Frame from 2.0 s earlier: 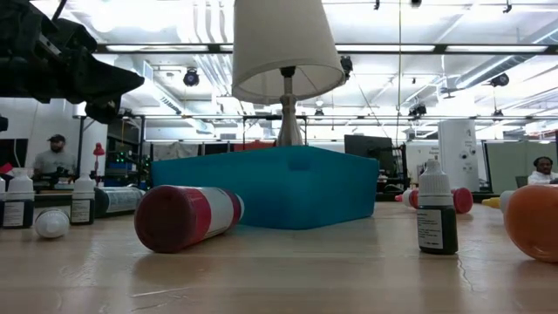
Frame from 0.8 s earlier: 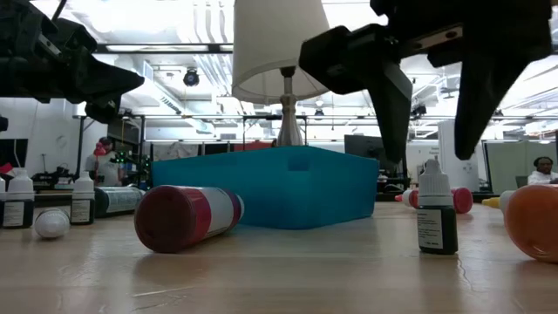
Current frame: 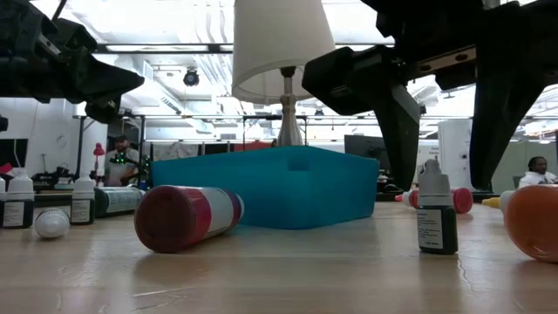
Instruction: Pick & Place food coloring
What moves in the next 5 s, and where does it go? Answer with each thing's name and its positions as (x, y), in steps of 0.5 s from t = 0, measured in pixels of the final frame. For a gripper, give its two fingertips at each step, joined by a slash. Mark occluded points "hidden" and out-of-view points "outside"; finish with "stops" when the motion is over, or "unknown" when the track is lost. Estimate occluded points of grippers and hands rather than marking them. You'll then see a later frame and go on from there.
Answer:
small green food coloring bottle: (437, 208) (437, 208) (445, 207) (453, 206) (453, 206) (453, 206) (453, 206) (453, 206) (453, 206) (458, 206) (456, 189)
robot's right gripper: (471, 188)/(407, 188) (454, 187)/(413, 187) (438, 188)/(430, 188) (437, 186)/(429, 186) (448, 171)/(403, 173) (460, 184)/(404, 185) (480, 172)/(425, 175) (469, 172)/(414, 174) (471, 190)/(416, 190) (464, 191)/(432, 191) (458, 189)/(447, 190)

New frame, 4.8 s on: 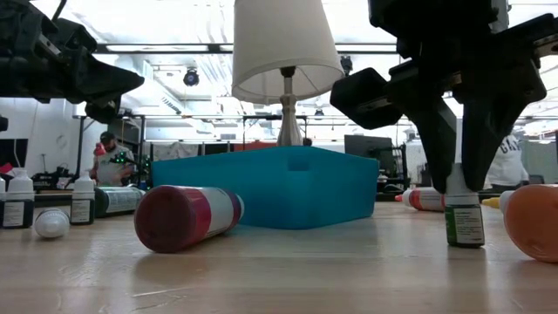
small green food coloring bottle: (463, 206) (441, 156) (353, 99) (321, 105) (294, 113) (270, 122) (246, 131) hidden hidden hidden hidden
robot's right gripper: (459, 190)/(449, 191) (437, 139)/(426, 141) (349, 80)/(345, 83) (309, 91)/(307, 93) (294, 95)/(293, 97) (252, 91)/(252, 93) (241, 109)/(240, 111) (239, 137)/(237, 138) (230, 149)/(230, 151) (233, 157)/(234, 158) (236, 170)/(236, 171)

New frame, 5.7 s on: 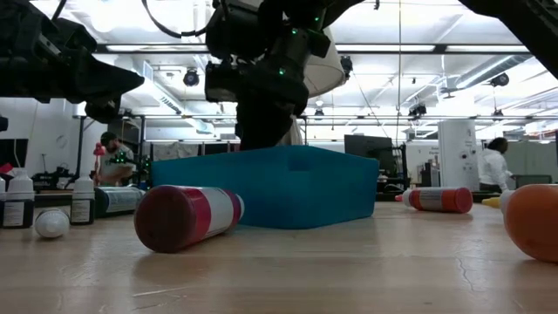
robot's right gripper: (237, 178)/(237, 179) (238, 177)/(236, 179) (235, 174)/(234, 176) (228, 132)/(227, 137) (256, 122)/(255, 128) (310, 121)/(308, 127) (337, 119)/(335, 124) (363, 124)/(355, 127) (362, 128)/(349, 127) (349, 142)/(335, 141) (357, 154)/(342, 153)

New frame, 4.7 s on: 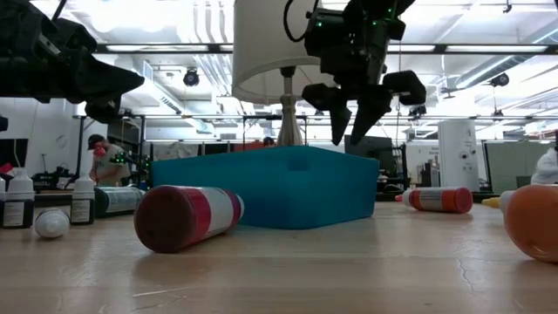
robot's right gripper: (350, 146)/(336, 145) (352, 155)/(338, 154) (349, 170)/(335, 169) (353, 183)/(339, 182) (358, 187)/(343, 187) (356, 191)/(343, 190) (350, 190)/(346, 190) (345, 185)/(342, 185) (346, 185)/(343, 185) (351, 185)/(337, 184) (358, 189)/(343, 188)

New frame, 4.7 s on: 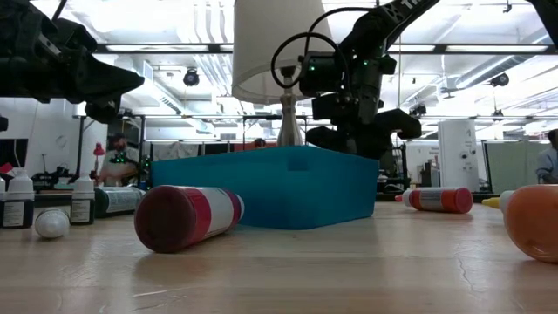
robot's right gripper: (354, 185)/(338, 185) (360, 191)/(346, 190) (361, 192)/(348, 192) (357, 192)/(351, 192) (357, 181)/(353, 181) (351, 146)/(347, 146) (331, 111)/(326, 111) (320, 102)/(315, 103) (319, 121)/(313, 121) (314, 153)/(307, 153) (305, 168)/(299, 168)

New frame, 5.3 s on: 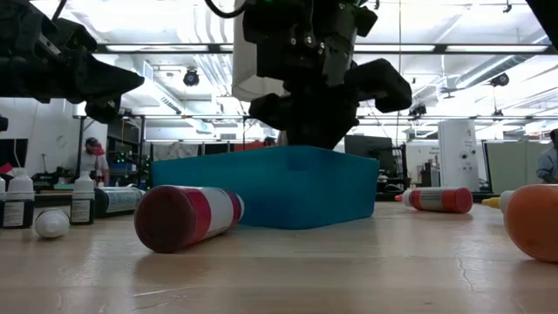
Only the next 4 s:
robot's right gripper: (303, 175)/(297, 175) (308, 185)/(301, 185) (309, 187)/(302, 187) (310, 187)/(299, 186) (311, 187)/(297, 186) (316, 186)/(298, 185) (319, 162)/(300, 163) (317, 114)/(305, 117) (342, 115)/(331, 119)

